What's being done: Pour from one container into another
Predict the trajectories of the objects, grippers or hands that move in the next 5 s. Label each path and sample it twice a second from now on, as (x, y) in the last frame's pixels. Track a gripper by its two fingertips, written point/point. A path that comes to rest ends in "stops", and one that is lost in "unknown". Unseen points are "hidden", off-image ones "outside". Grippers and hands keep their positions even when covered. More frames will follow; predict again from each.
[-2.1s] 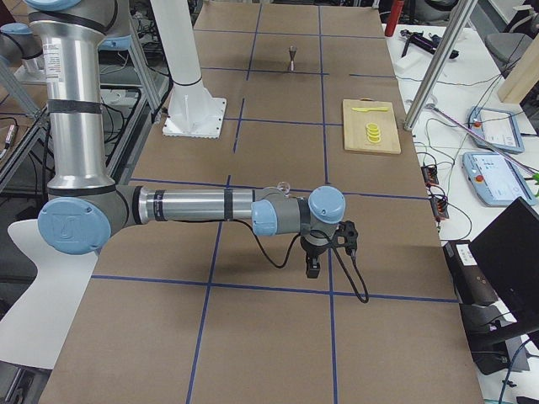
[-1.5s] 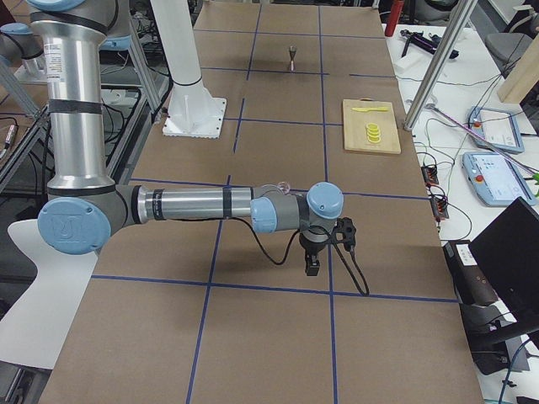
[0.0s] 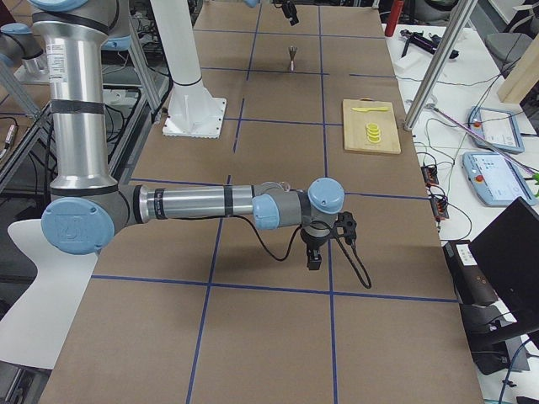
robot's left gripper: (296, 29)/(293, 31) (292, 35)/(290, 38) (290, 35)/(288, 40) (288, 37)/(286, 45) (287, 43)/(285, 51) (286, 49)/(284, 57) (286, 52)/(284, 61) (286, 58)/(284, 67) (287, 59)/(286, 68) (290, 59)/(289, 68) (292, 60)/(291, 68)
robot's right gripper: (307, 238)/(310, 265) (305, 235)/(310, 261) (302, 233)/(308, 258) (304, 230)/(310, 255) stops

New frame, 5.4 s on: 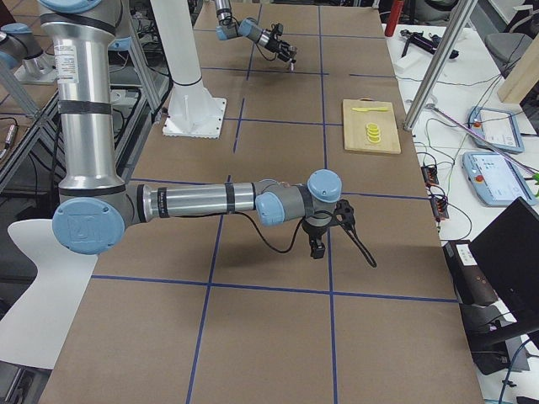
steel double-cone jigger: (292, 59) (292, 58) (292, 57) (292, 56) (293, 55) (294, 56) (294, 57) (296, 61) (298, 73) (300, 80) (302, 83)
robot's left gripper: (294, 59)/(294, 66) (295, 60)/(294, 68) (295, 61)/(295, 68) (296, 63)/(296, 67) (297, 63)/(296, 65) (298, 62)/(297, 64) (300, 59)/(299, 61) (299, 73)/(297, 76) (302, 85)/(300, 87) (306, 91)/(303, 93) (307, 93)/(304, 96)
robot's right gripper: (307, 230)/(313, 255) (307, 230)/(313, 254) (307, 230)/(313, 255) (307, 230)/(313, 255) (307, 230)/(314, 255) (312, 223)/(319, 248) (316, 211)/(324, 235) (312, 183)/(320, 206) (307, 162)/(313, 183) (295, 159)/(296, 180) (278, 156)/(278, 175)

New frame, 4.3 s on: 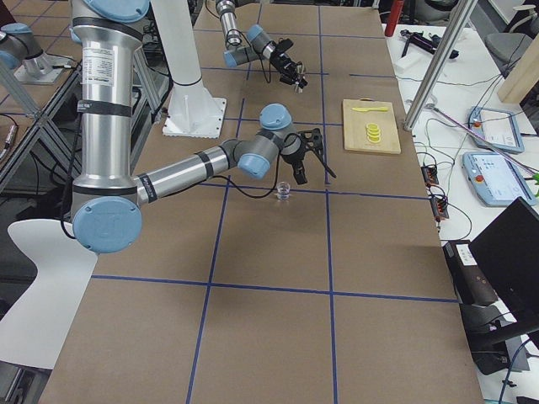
robot's left gripper: (305, 89)/(302, 91) (307, 93)/(304, 95) (307, 96)/(305, 98) stops
robot's right gripper: (301, 161)/(304, 182) (286, 158)/(286, 177) (273, 157)/(272, 175) (274, 169)/(272, 187) (275, 176)/(273, 194) (274, 181)/(273, 198) (277, 184)/(276, 201) (281, 184)/(279, 201) (284, 186)/(282, 202) stops

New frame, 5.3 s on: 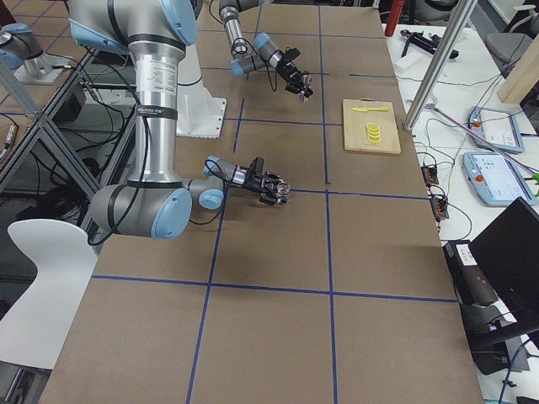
steel double-cone jigger: (305, 88) (304, 88) (304, 88) (303, 88) (302, 89) (301, 90) (295, 90) (289, 90) (283, 90) stops
small clear glass cup: (283, 191) (285, 181) (287, 171) (289, 161) (290, 146) (291, 131) (290, 113) (289, 96) (288, 79) stops
robot's left gripper: (311, 98)/(308, 101) (311, 98)/(308, 100) (310, 98)/(307, 100) (309, 99)/(306, 102) (307, 101)/(304, 103) (307, 101)/(303, 103) (306, 100)/(303, 103) (295, 100)/(291, 102) (287, 101)/(284, 102) stops
robot's right gripper: (288, 187)/(287, 202) (290, 190)/(289, 199) (294, 178)/(294, 187) (295, 162)/(296, 170) (296, 142)/(298, 150) (297, 130)/(299, 138) (297, 105)/(299, 112) (295, 83)/(298, 89) (293, 80)/(296, 85) stops

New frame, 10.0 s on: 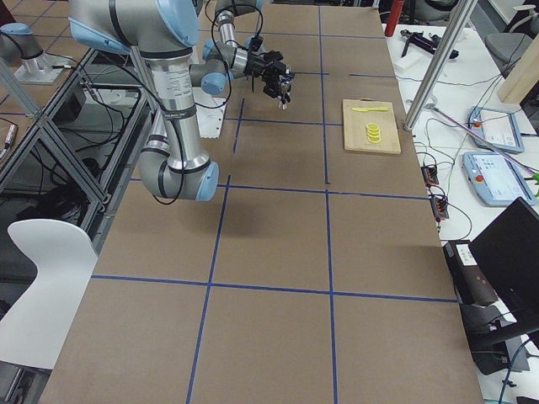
steel double-cone jigger: (284, 95) (284, 95) (284, 94) (284, 94) (284, 94) (284, 94) (284, 94) (286, 91) (289, 87) (293, 81) (294, 67)
small clear glass cup: (286, 73) (286, 73) (286, 73) (286, 73) (286, 72) (286, 72) (286, 70) (287, 71) (288, 73) (289, 77) (287, 89)
robot's left gripper: (288, 105)/(284, 107) (288, 105)/(284, 106) (288, 104)/(284, 106) (288, 104)/(284, 106) (288, 104)/(284, 106) (288, 104)/(284, 106) (288, 104)/(284, 105) (289, 104)/(285, 105) (293, 101)/(289, 102) (297, 92)/(293, 93) (299, 80)/(296, 81)
robot's right gripper: (290, 82)/(294, 77) (290, 82)/(294, 76) (290, 82)/(295, 76) (290, 81)/(295, 75) (290, 81)/(295, 74) (290, 79)/(294, 73) (290, 75)/(294, 70) (290, 73)/(294, 69) (290, 72)/(294, 72) (288, 81)/(291, 85) (288, 92)/(290, 98)

